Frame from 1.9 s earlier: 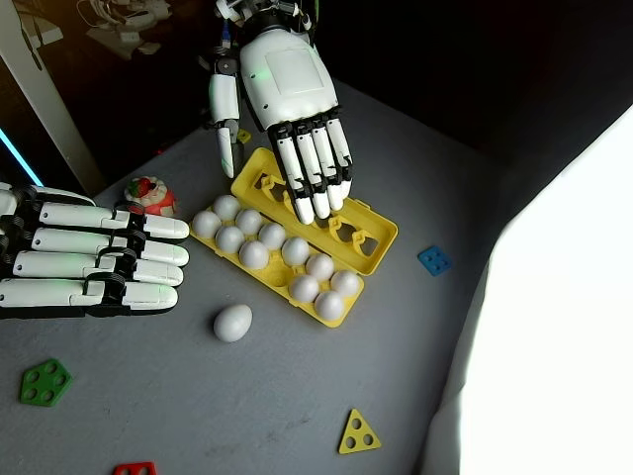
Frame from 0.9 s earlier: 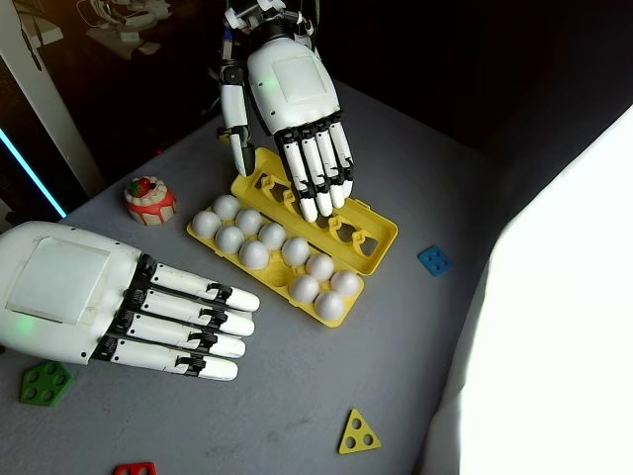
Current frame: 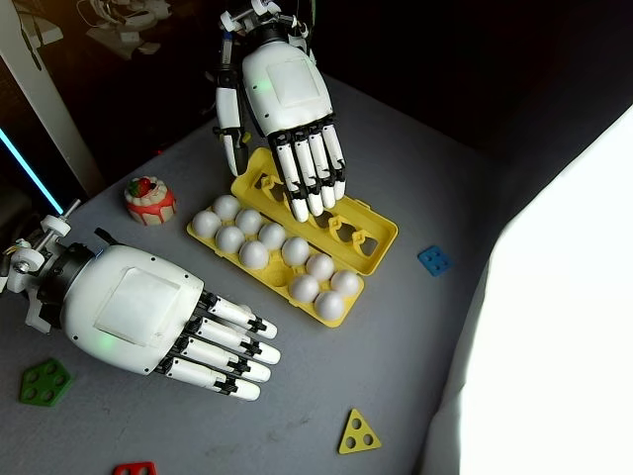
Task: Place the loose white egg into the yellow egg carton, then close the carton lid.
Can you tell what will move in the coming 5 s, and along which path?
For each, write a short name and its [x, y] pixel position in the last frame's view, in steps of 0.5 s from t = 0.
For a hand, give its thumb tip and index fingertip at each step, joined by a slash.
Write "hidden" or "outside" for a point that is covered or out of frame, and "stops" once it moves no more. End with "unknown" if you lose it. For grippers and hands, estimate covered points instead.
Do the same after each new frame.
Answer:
white egg: [232, 323] [232, 323] [232, 323] [232, 323] hidden hidden hidden hidden [260, 255] [269, 251] [279, 247]
left robot hand: [206, 303]/[276, 332] [215, 298]/[278, 320] [213, 315]/[277, 343] [218, 312]/[281, 341] [222, 312]/[279, 339] [223, 315]/[277, 342] [226, 312]/[260, 334] [237, 281]/[274, 307] [247, 240]/[287, 267] [257, 237]/[296, 263] [268, 234]/[306, 259]
right robot hand: [238, 175]/[302, 221] [252, 175]/[315, 219] [278, 175]/[342, 214] stops

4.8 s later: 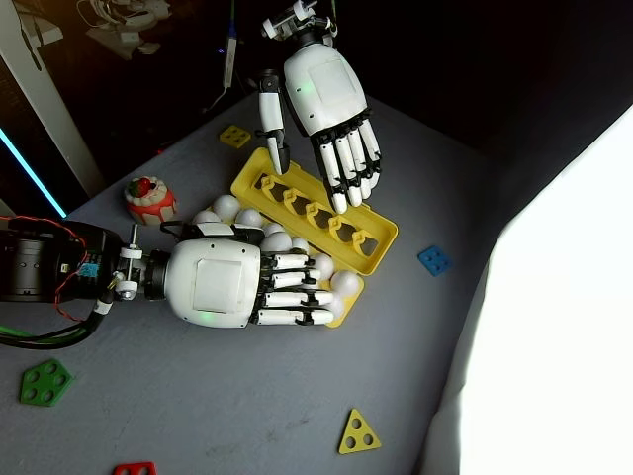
white egg: [275, 248] [286, 244] hidden [279, 272] [279, 272] [279, 272] [279, 272] [277, 274] [275, 275] [271, 278] [259, 288]
yellow egg carton: [293, 237] [293, 237] [293, 237] [293, 237] [293, 237] [293, 237] [292, 238] [290, 239] [288, 240] [286, 242] [279, 251]
left robot hand: [263, 236]/[302, 261] [275, 233]/[313, 256] [281, 223]/[336, 261] [280, 222]/[358, 283] [230, 251]/[315, 316] [168, 286]/[256, 351] [119, 313]/[209, 377] [119, 309]/[210, 368] [120, 305]/[212, 358] [121, 301]/[213, 350] [122, 298]/[216, 348]
right robot hand: [281, 174]/[340, 213] [282, 174]/[341, 213] [282, 174]/[340, 213] [286, 172]/[346, 210] [302, 171]/[354, 202] [320, 170]/[364, 192] [333, 171]/[368, 186] [323, 178]/[355, 193] [313, 185]/[342, 199] [305, 191]/[331, 205] [309, 192]/[328, 213]

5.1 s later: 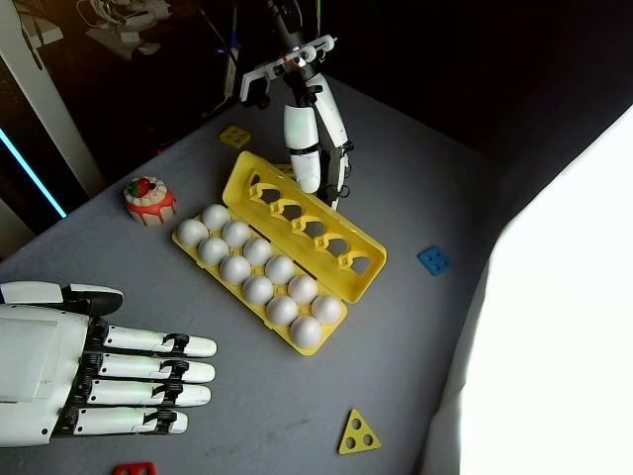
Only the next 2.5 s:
yellow egg carton: [278, 252] [269, 263] [262, 273] stops
left robot hand: [123, 298]/[217, 347] [124, 297]/[218, 345] [125, 296]/[219, 343] [125, 296]/[213, 345] [127, 296]/[184, 351] [129, 297]/[156, 358]
right robot hand: [310, 192]/[327, 215] [242, 196]/[278, 226] [179, 201]/[231, 237] [155, 203]/[210, 239] [209, 193]/[253, 212] [263, 182]/[296, 186]

